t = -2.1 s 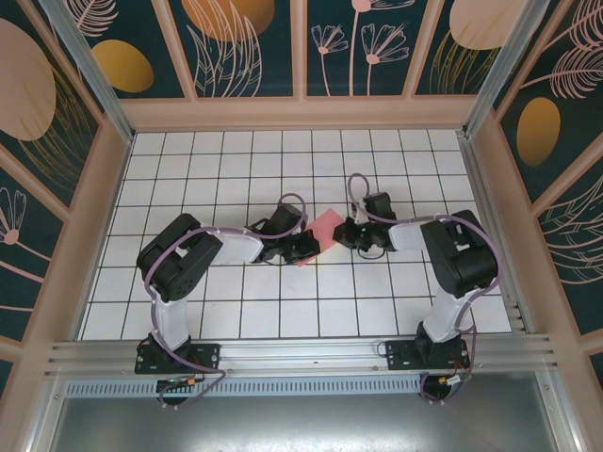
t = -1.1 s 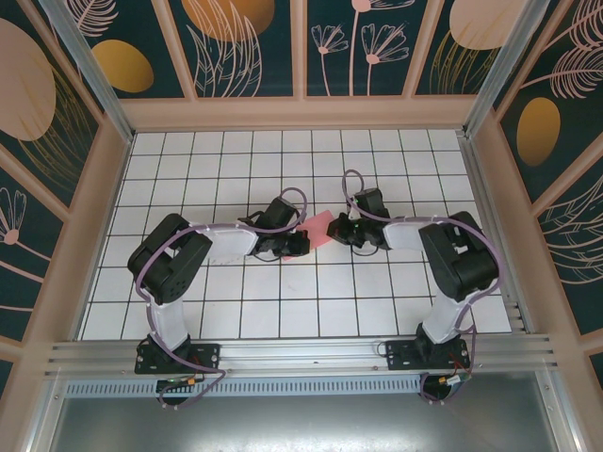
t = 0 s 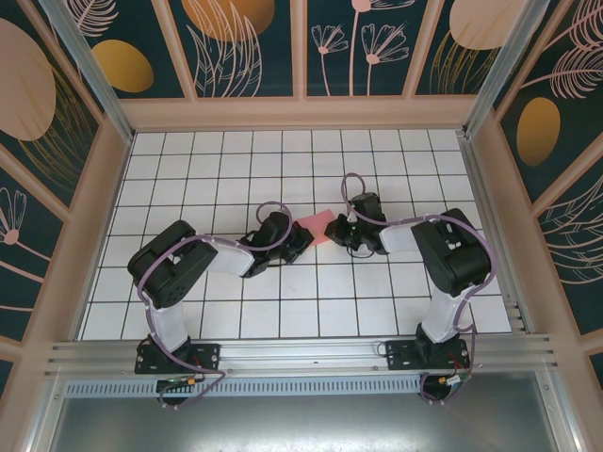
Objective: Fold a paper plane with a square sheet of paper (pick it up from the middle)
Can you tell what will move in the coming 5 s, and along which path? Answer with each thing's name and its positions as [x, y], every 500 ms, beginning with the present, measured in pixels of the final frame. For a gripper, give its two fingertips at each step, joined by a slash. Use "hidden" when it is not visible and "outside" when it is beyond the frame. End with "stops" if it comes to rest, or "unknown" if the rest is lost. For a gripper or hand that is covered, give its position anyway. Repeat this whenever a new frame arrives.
robot's left gripper: [312, 238]/[312, 238] [305, 244]/[306, 243] [294, 248]/[294, 248] [280, 255]/[280, 254] [270, 236]/[279, 230] [227, 207]/[257, 195] [206, 207]/[234, 192] [207, 208]/[235, 193] [216, 212]/[243, 199] [222, 214]/[249, 203] [230, 227]/[254, 214]
robot's right gripper: [326, 233]/[326, 233] [326, 233]/[326, 233] [326, 233]/[326, 233] [327, 233]/[327, 233] [330, 227]/[332, 228] [291, 213]/[308, 220] [278, 215]/[297, 222] [277, 222]/[295, 225] [301, 234]/[321, 237] [323, 221]/[341, 228] [311, 206]/[328, 210]

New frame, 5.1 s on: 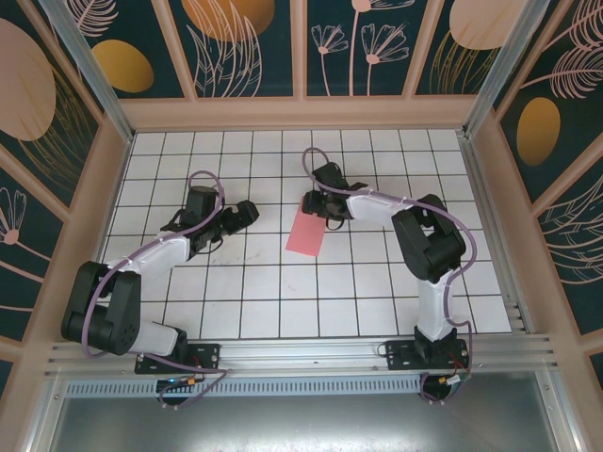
robot's left gripper: [230, 226]/[254, 212] [224, 223]/[248, 208] [227, 226]/[250, 210] [226, 228]/[249, 213] [226, 228]/[249, 214] [226, 229]/[250, 215] [236, 231]/[258, 217] [246, 229]/[265, 217] [257, 232]/[267, 224] [284, 245]/[284, 245] [294, 248]/[294, 247]
robot's right gripper: [309, 207]/[326, 210] [285, 229]/[303, 230] [291, 246]/[309, 246] [289, 256]/[321, 250] [295, 259]/[326, 254] [301, 257]/[327, 254] [302, 254]/[328, 254] [300, 253]/[328, 254] [304, 252]/[328, 254] stops

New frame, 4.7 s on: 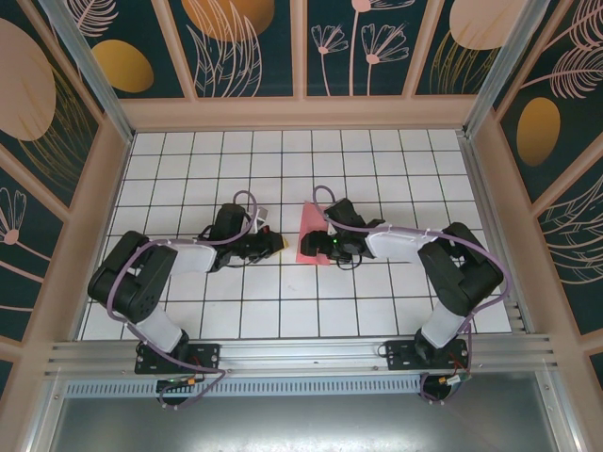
robot's left gripper: [287, 245]/[287, 245] [298, 250]/[298, 249] [299, 254]/[300, 253] [299, 254]/[299, 254] [297, 253]/[297, 253] [297, 253]/[297, 253] [302, 251]/[302, 251] [308, 247]/[308, 247] [291, 240]/[298, 237] [240, 233]/[262, 220] [232, 235]/[257, 221]
robot's right gripper: [306, 250]/[328, 254] [306, 250]/[328, 254] [309, 249]/[330, 254] [312, 227]/[328, 234] [321, 234]/[325, 236] [323, 243]/[326, 244] [322, 242]/[325, 244] [321, 242]/[324, 243] [314, 237]/[326, 240] [301, 246]/[326, 245] [298, 251]/[325, 249]

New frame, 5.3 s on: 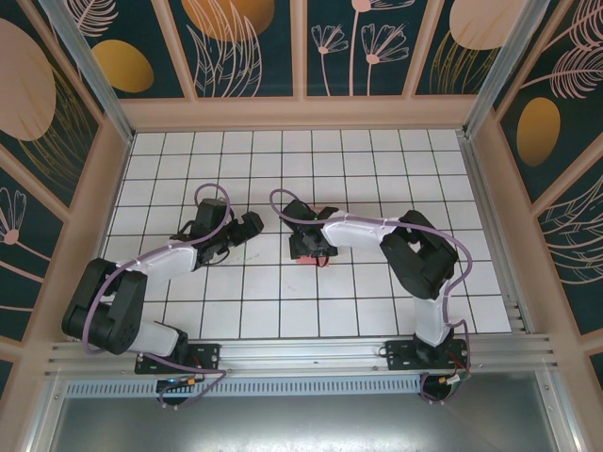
robot's left gripper: [234, 238]/[258, 224] [246, 242]/[268, 231] [263, 244]/[277, 236] [290, 249]/[293, 248] [300, 253]/[300, 253] [301, 255]/[301, 255] [304, 253]/[304, 252] [308, 246]/[308, 246] [310, 244]/[310, 244] stops
robot's right gripper: [300, 252]/[325, 249] [303, 249]/[324, 249] [306, 247]/[324, 249] [307, 245]/[324, 249] [308, 244]/[324, 248] [306, 243]/[323, 249] [315, 250]/[325, 253] [318, 251]/[325, 253] [322, 252]/[325, 253] stops

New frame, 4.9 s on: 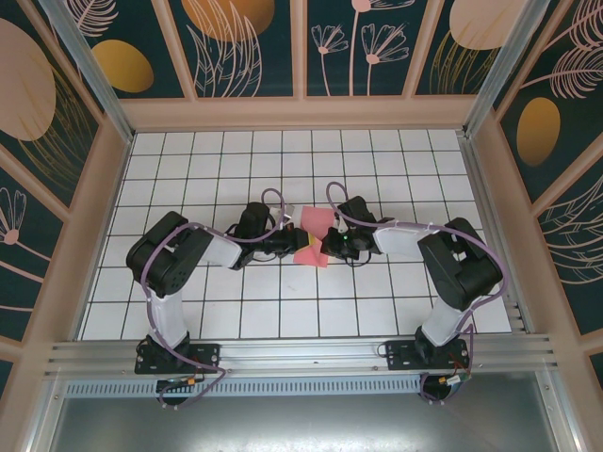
robot's right gripper: [323, 250]/[325, 251] [330, 238]/[337, 241] [322, 236]/[331, 240] [322, 239]/[323, 239] [326, 242]/[327, 242] [327, 240]/[328, 241] stops

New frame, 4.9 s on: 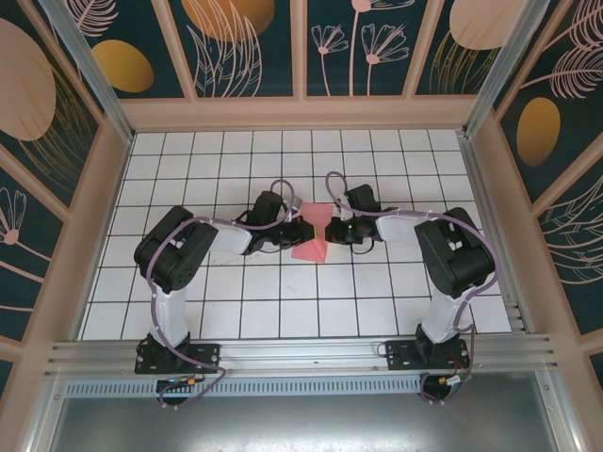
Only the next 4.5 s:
pink folded paper: [313, 233] [313, 231] [313, 229] [313, 228] [312, 228] [311, 229] [305, 233] [299, 237] stops
robot's left gripper: [316, 236]/[317, 235] [317, 232]/[318, 232] [318, 232]/[318, 232] [316, 234]/[317, 234] [307, 238]/[312, 236] [302, 242]/[304, 241] [289, 249]/[290, 249] [285, 247]/[287, 247] [293, 239]/[295, 239] [297, 238]/[299, 238]
robot's right gripper: [327, 237]/[327, 237] [326, 233]/[326, 233] [325, 231]/[325, 231] [326, 232]/[327, 232] [326, 230]/[327, 231] [326, 232]/[326, 232] [315, 243]/[316, 243] stops

